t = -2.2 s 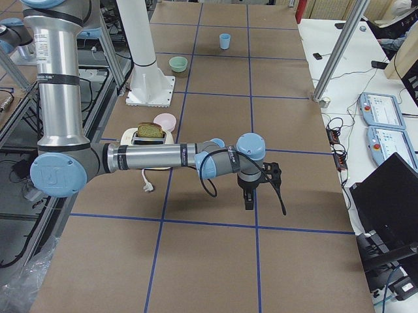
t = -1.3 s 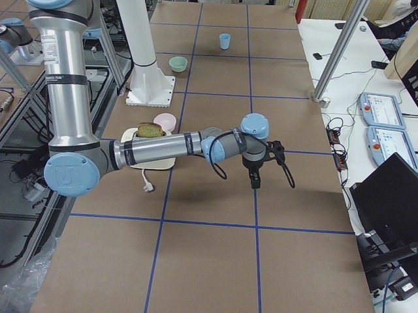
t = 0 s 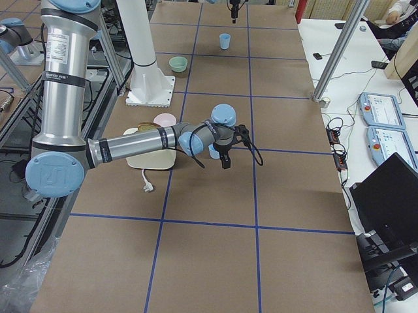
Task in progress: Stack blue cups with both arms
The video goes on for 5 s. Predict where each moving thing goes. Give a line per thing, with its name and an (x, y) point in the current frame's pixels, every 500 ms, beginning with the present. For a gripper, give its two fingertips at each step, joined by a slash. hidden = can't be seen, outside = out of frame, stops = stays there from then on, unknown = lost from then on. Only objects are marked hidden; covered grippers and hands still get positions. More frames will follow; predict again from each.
light blue cup: (225, 41) (225, 41) (225, 41) (224, 41) (224, 41) (224, 42) (226, 45) (228, 49) (223, 58) (221, 68) (221, 79)
light blue cup: (216, 149) (216, 149) (216, 149) (216, 149) (216, 149) (216, 149) (216, 149) (216, 149) (215, 147) (219, 141) (227, 134)
robot's left gripper: (236, 19)/(233, 24) (233, 24)/(231, 29) (229, 28)/(227, 33) (226, 33)/(224, 37) (224, 36)/(223, 38) (224, 36)/(224, 36) (225, 34)/(225, 34) (227, 41)/(227, 41) (222, 53)/(222, 53) (220, 63)/(220, 63) (220, 74)/(220, 74)
robot's right gripper: (219, 149)/(225, 166) (216, 144)/(221, 161) (215, 143)/(220, 160) (214, 142)/(220, 158) (214, 140)/(220, 156) (215, 140)/(221, 155) (214, 142)/(220, 157) (215, 144)/(220, 157) (216, 147)/(218, 154) (219, 149)/(219, 150) (228, 139)/(229, 139)

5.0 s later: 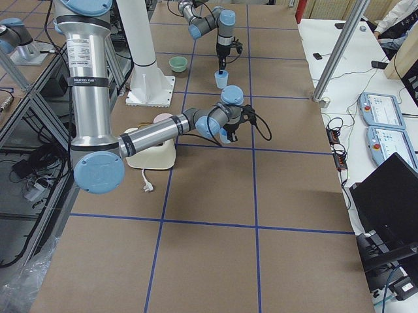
light blue cup: (227, 134) (235, 115) (242, 97) (240, 87) (235, 76) (230, 75) (224, 76) (221, 77) (221, 78) (221, 78) (222, 82)
robot's left gripper: (220, 74)/(220, 74) (221, 81)/(221, 81) (220, 81)/(221, 82) (221, 74)/(222, 80) (228, 59)/(227, 65) (232, 46)/(229, 53) stops
robot's right gripper: (229, 138)/(229, 139) (242, 113)/(243, 113) (245, 100)/(245, 101) (243, 88)/(243, 89) (238, 78)/(238, 78) (231, 74)/(231, 74) (223, 78)/(223, 79) stops

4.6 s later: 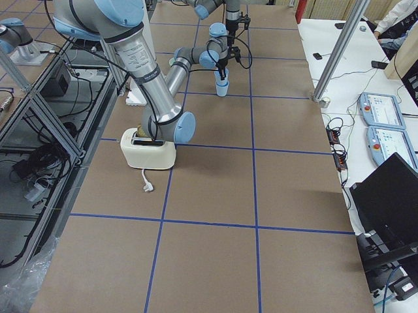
robot's left gripper: (232, 45)/(229, 52) (232, 45)/(229, 52) (233, 44)/(230, 51) (238, 37)/(235, 45) (246, 22)/(242, 28) (251, 4)/(246, 10) outside/(245, 2) outside outside outside outside/(236, 0)
robot's right gripper: (222, 80)/(222, 80) (222, 78)/(223, 82) (229, 72)/(232, 84) (247, 73)/(249, 87) (255, 84)/(257, 98) (254, 105)/(258, 120) (256, 129)/(260, 146) (257, 154)/(261, 173) (249, 174)/(251, 195) (246, 178)/(248, 199) (246, 178)/(248, 199)

